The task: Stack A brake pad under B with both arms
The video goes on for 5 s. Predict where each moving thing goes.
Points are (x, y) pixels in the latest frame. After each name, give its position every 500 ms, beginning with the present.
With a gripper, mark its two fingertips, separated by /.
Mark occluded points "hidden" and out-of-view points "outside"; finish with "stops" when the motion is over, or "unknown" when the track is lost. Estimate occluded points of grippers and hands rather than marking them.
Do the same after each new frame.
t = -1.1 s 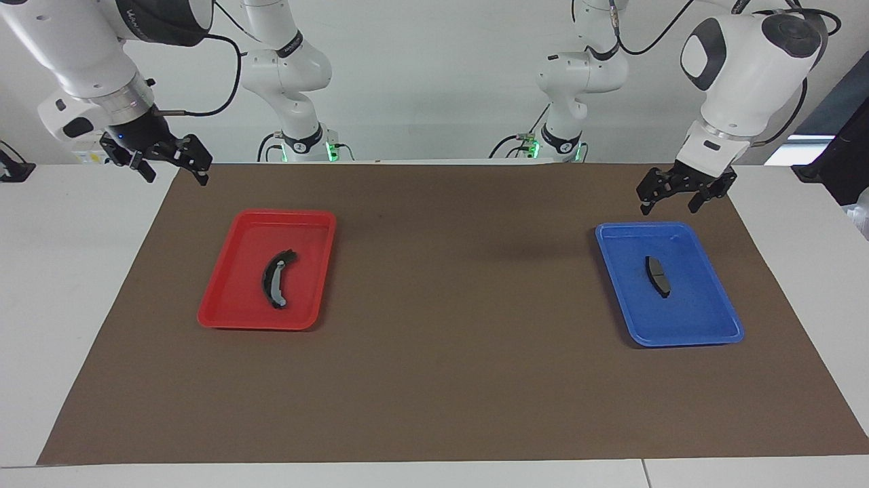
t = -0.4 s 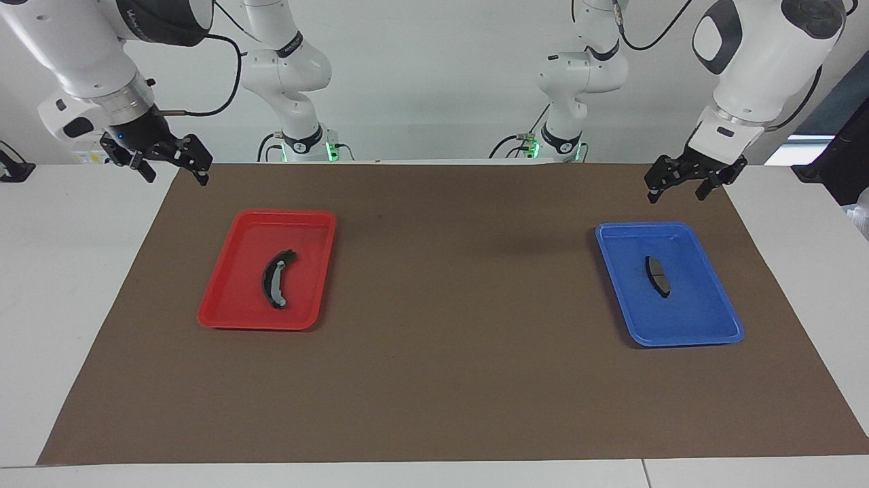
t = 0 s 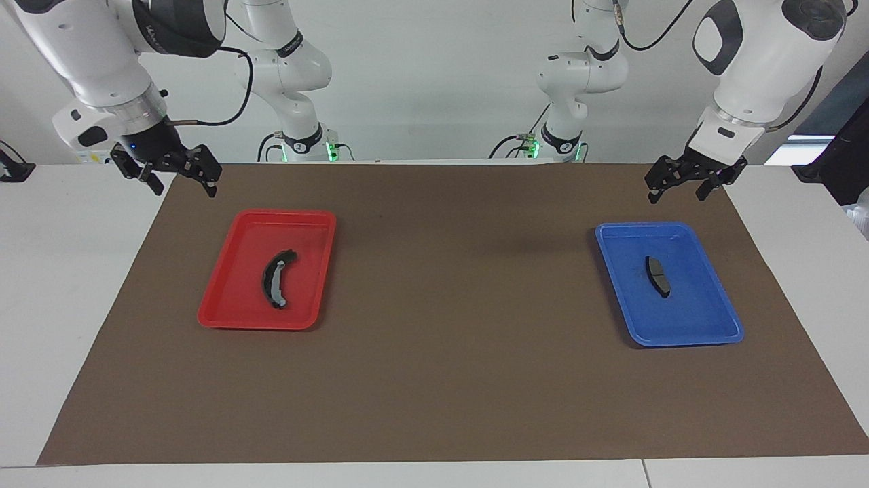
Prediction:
long curved grey brake pad: (278, 279) (278, 279) (278, 279) (278, 279) (273, 277) (267, 276) (264, 275) stops
small dark brake pad: (657, 275) (657, 275) (657, 275) (657, 275) (657, 275) (659, 274) (648, 265) (574, 263) (493, 269) (469, 274) (468, 277)
robot's left gripper: (656, 200)/(700, 196) (660, 201)/(704, 197) (671, 234)/(714, 231) (670, 276)/(708, 273) (653, 284)/(685, 281) (652, 282)/(671, 280) (656, 269)/(671, 268) (567, 266)/(582, 264) (474, 274)/(489, 273) (458, 281)/(473, 280) (461, 286)/(496, 282)
robot's right gripper: (162, 192)/(211, 194) (217, 236)/(260, 235) (246, 277)/(283, 275) (258, 282)/(281, 280) (260, 279)/(278, 278) (250, 273)/(269, 271) (249, 273)/(269, 271) (247, 274)/(267, 272) (244, 274)/(263, 272) stops

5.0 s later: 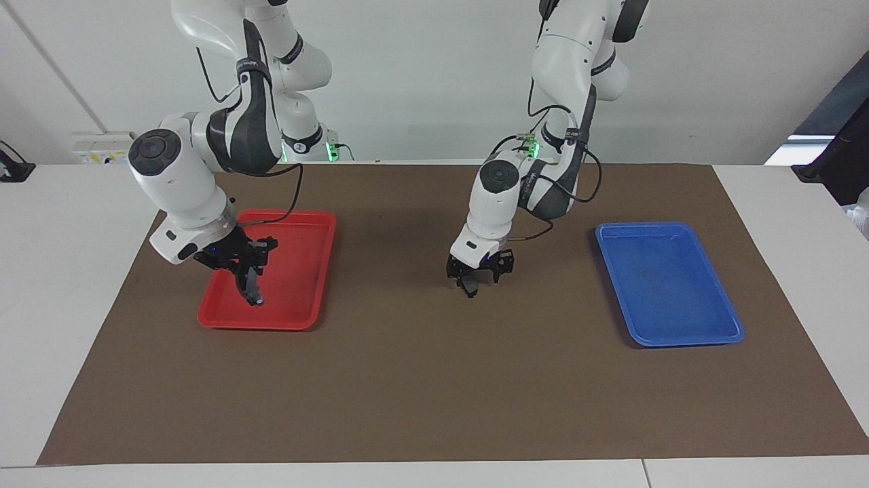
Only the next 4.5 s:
long curved grey brake pad: (253, 277) (333, 267) (452, 260) (467, 272) stops
robot's left gripper: (460, 285)/(493, 282) (523, 278)/(561, 273) (621, 251)/(661, 247) (674, 205)/(717, 201) stops
robot's right gripper: (239, 274)/(259, 272) (322, 267)/(340, 263) (436, 264)/(452, 261) (452, 280)/(468, 276) (452, 279)/(468, 275) (448, 278)/(471, 273) (388, 274)/(429, 271) (231, 202)/(277, 205) (176, 162)/(223, 163) (165, 172)/(215, 175)

